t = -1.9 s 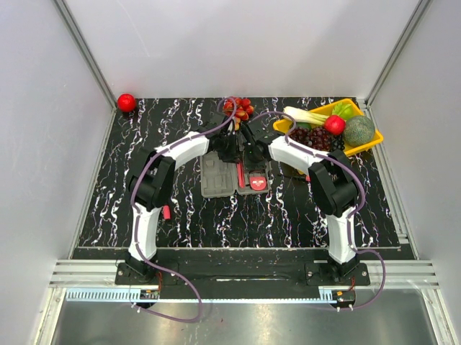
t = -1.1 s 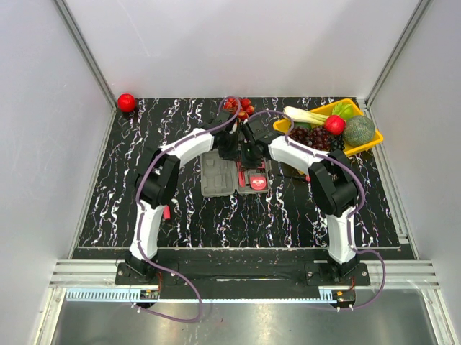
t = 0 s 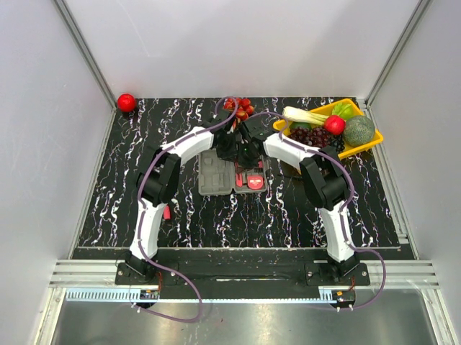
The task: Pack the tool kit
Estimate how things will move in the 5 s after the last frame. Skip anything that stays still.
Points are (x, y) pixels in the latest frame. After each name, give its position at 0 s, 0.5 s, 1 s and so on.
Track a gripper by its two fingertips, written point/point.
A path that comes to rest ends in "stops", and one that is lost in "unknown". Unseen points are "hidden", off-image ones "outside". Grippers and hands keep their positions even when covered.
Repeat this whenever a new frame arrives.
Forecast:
robot's left gripper: (235, 162)/(235, 162) (233, 161)/(234, 160) (209, 129)/(223, 125) (182, 168)/(200, 162) (184, 168)/(202, 162) (184, 170)/(202, 163) stops
robot's right gripper: (238, 173)/(238, 173) (238, 172)/(239, 172) (252, 145)/(261, 149) (287, 178)/(298, 187) (290, 173)/(297, 184) (290, 169)/(294, 176) (281, 168)/(283, 169) (286, 177)/(289, 178) (297, 191)/(300, 192) (305, 191)/(314, 197) (308, 190)/(310, 190)

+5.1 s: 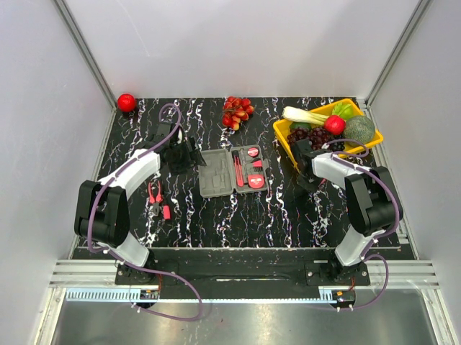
red-handled screwdriver: (307, 180) (298, 167) (263, 147) (230, 153) (223, 164) (220, 168) (222, 168) stops
robot's left gripper: (187, 171)/(204, 163) (186, 167)/(204, 160) (193, 156)/(209, 150) (203, 154)/(213, 149) (207, 150)/(215, 145) (211, 152)/(215, 150) (213, 152)/(217, 150) (213, 152)/(216, 150) (214, 152)/(219, 150) (220, 151)/(224, 149) (221, 157)/(225, 156)
robot's right gripper: (309, 190)/(309, 190) (311, 174)/(311, 174) (254, 154)/(254, 154) (229, 161)/(229, 161) (222, 166)/(222, 166) (220, 169)/(220, 169) (223, 168)/(223, 168) (226, 167)/(226, 167) (225, 168)/(228, 168) (228, 168)/(232, 168) (229, 172)/(230, 172)

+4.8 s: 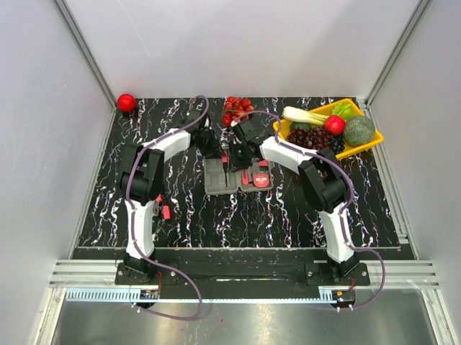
red-handled screwdriver: (164, 201) (164, 201) (164, 201) (164, 201) (164, 201) (164, 201) (164, 201) (164, 201) (165, 201) (171, 194) (193, 167)
robot's left gripper: (221, 157)/(225, 155) (222, 159)/(226, 157) (222, 159)/(226, 157) (222, 159)/(226, 157) (222, 159)/(226, 158) (222, 158)/(226, 157) (200, 132)/(218, 127) (167, 200)/(183, 197) (163, 210)/(178, 208) (168, 211)/(169, 210) (197, 168)/(201, 167)
robot's right gripper: (230, 171)/(232, 171) (228, 180)/(229, 180) (227, 180)/(228, 180) (227, 182)/(227, 182) (227, 184)/(227, 184) (227, 183)/(227, 183) (220, 160)/(228, 159) (231, 171)/(240, 170) (239, 181)/(248, 181) (241, 180)/(250, 180) (243, 177)/(252, 177)

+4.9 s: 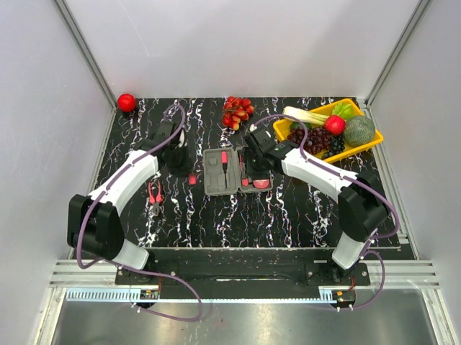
red-handled screwdriver: (190, 167) (212, 165) (229, 164) (232, 168) (233, 171) stops
robot's left gripper: (191, 175)/(195, 174) (231, 166)/(235, 166) (229, 172)/(233, 172) (232, 177)/(236, 176) (232, 180)/(238, 178) (227, 172)/(239, 169) (223, 157)/(227, 156) (227, 155)/(230, 154) (229, 156)/(229, 156) stops
robot's right gripper: (243, 177)/(252, 178) (247, 174)/(256, 175) (252, 175)/(262, 176) (254, 175)/(264, 176) (255, 177)/(264, 179) (253, 178)/(262, 179) (236, 179)/(242, 179) (233, 177)/(234, 177) (233, 175)/(234, 175) (233, 175)/(234, 175) (235, 172)/(237, 172)

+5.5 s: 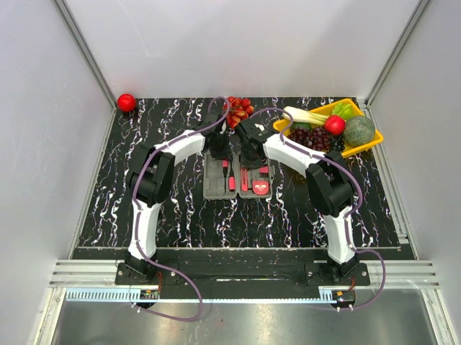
robot's left gripper: (231, 159)/(231, 159) (230, 159)/(230, 159) (230, 161)/(231, 161) (227, 163)/(234, 162) (230, 159)/(230, 159) (228, 161)/(229, 160) (227, 161)/(228, 161) (228, 162)/(228, 162) (225, 156)/(231, 155) (187, 125)/(204, 119) (130, 190)/(152, 177)
robot's right gripper: (245, 169)/(248, 169) (246, 170)/(248, 170) (247, 169)/(250, 169) (246, 169)/(249, 169) (233, 167)/(236, 167) (230, 178)/(233, 178) (231, 179)/(231, 179) (230, 179)/(230, 179) (229, 174)/(229, 174) (229, 157)/(232, 157) (234, 165)/(242, 165)

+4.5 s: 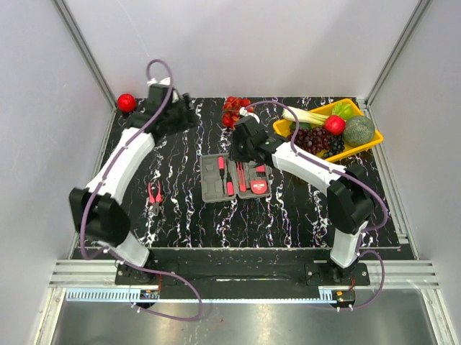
red-handled pliers: (155, 198) (155, 198) (155, 198) (155, 198) (166, 185) (187, 164) (202, 166) (211, 172) (210, 176) stops
robot's left gripper: (182, 127)/(199, 121) (129, 191)/(151, 178) (137, 207)/(154, 196) (144, 201)/(153, 195) (149, 196)/(152, 194) (175, 165)/(178, 163) (206, 166)/(209, 165) (205, 169)/(207, 167) (204, 175)/(207, 174) (202, 173)/(209, 170) (201, 164)/(205, 163)
robot's right gripper: (230, 157)/(233, 157) (234, 165)/(242, 165) (239, 163)/(247, 164) (242, 162)/(250, 164) (244, 161)/(251, 162) (243, 161)/(250, 163) (244, 162)/(251, 164) (244, 162)/(252, 164) (244, 162)/(252, 164) (243, 163)/(251, 165) (228, 164)/(235, 165)

